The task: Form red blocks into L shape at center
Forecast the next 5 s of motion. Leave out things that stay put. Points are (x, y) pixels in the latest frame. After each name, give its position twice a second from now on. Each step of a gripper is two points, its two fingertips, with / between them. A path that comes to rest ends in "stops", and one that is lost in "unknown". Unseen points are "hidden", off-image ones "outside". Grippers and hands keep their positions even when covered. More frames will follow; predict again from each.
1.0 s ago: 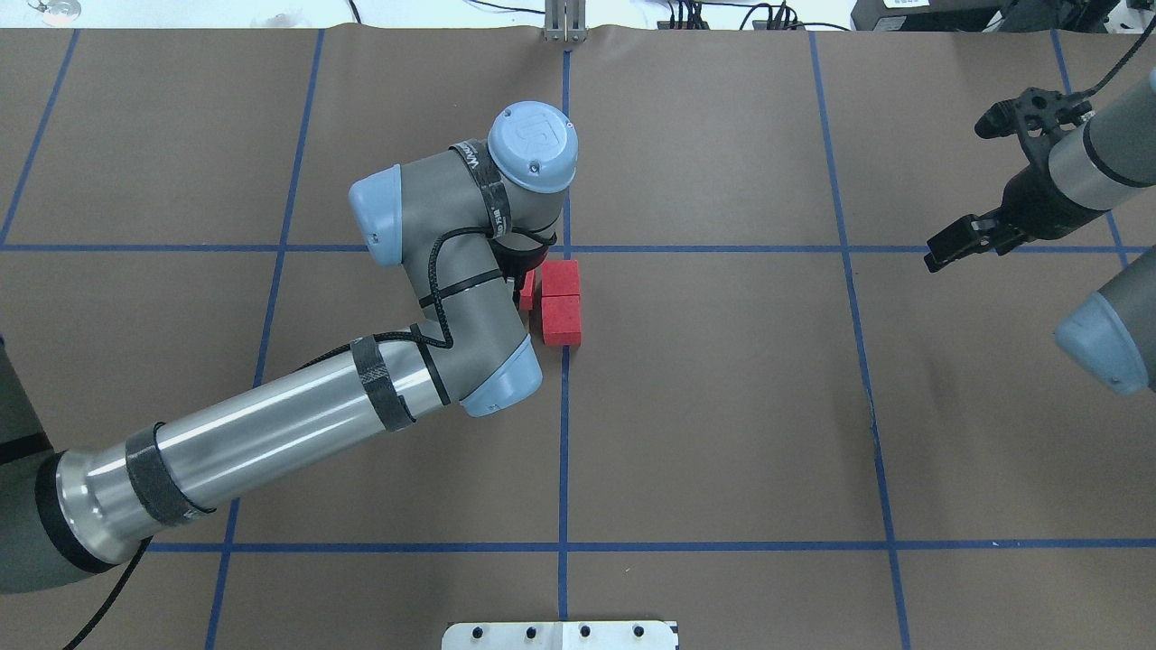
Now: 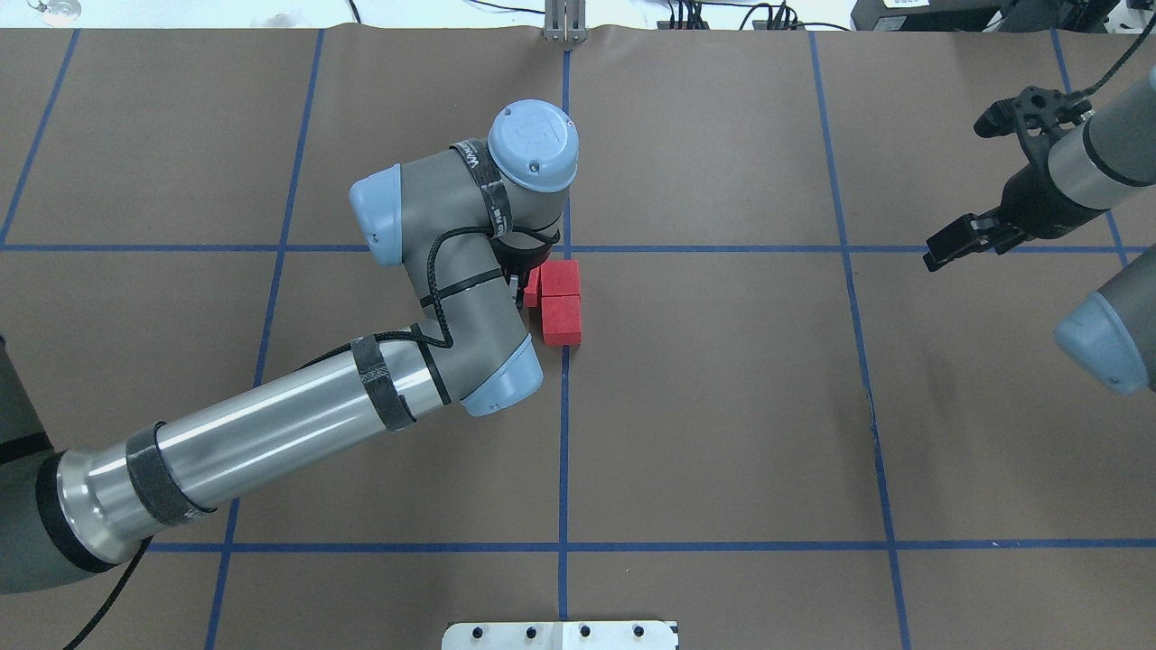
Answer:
robot's left gripper: (510, 299)/(515, 265) (510, 299)/(515, 264) (509, 299)/(515, 265) (510, 299)/(516, 264) (513, 298)/(518, 263) (509, 310)/(519, 252) (505, 305)/(515, 246) (469, 279)/(487, 218) (342, 281)/(394, 231) (171, 265)/(251, 243) outside/(37, 213)
robot's right gripper: (930, 263)/(993, 247) (929, 262)/(992, 246) (928, 261)/(991, 245) (927, 261)/(990, 244) (927, 260)/(990, 244) (926, 260)/(989, 243) (922, 256)/(986, 239) (914, 236)/(978, 219) (919, 227)/(983, 209) (959, 212)/(1028, 196) (1058, 176)/(1129, 171)

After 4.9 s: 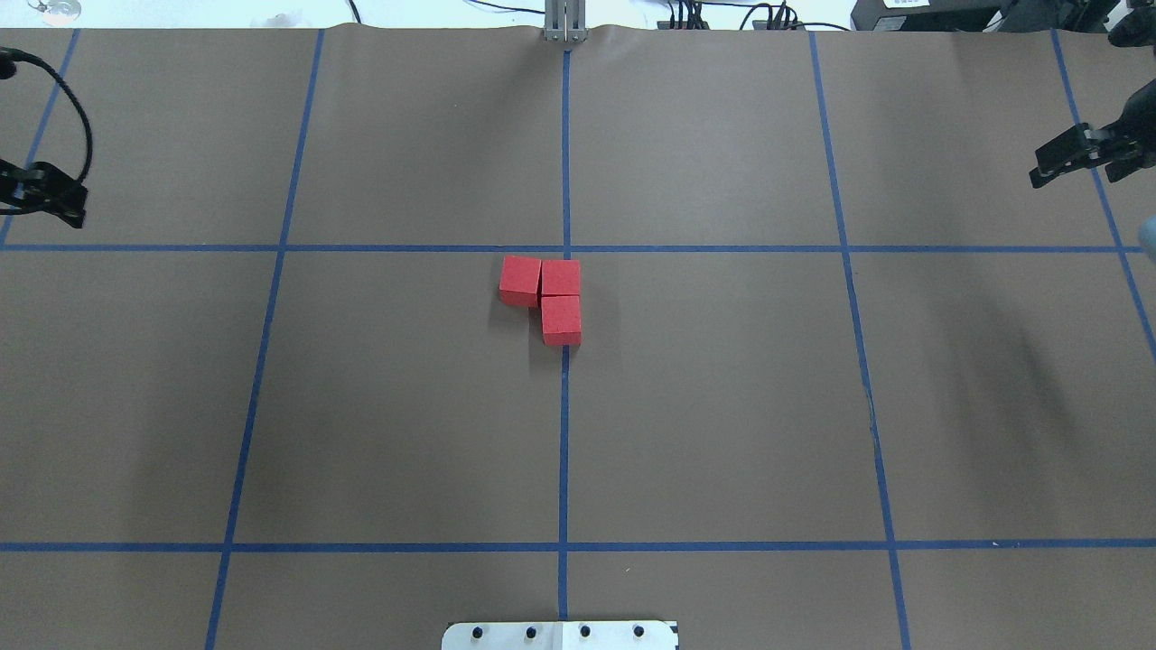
robot's left gripper: outside/(85, 221) outside outside outside outside outside outside outside outside outside outside
robot's right gripper: (1035, 181)/(1106, 174) outside outside outside outside outside outside stops

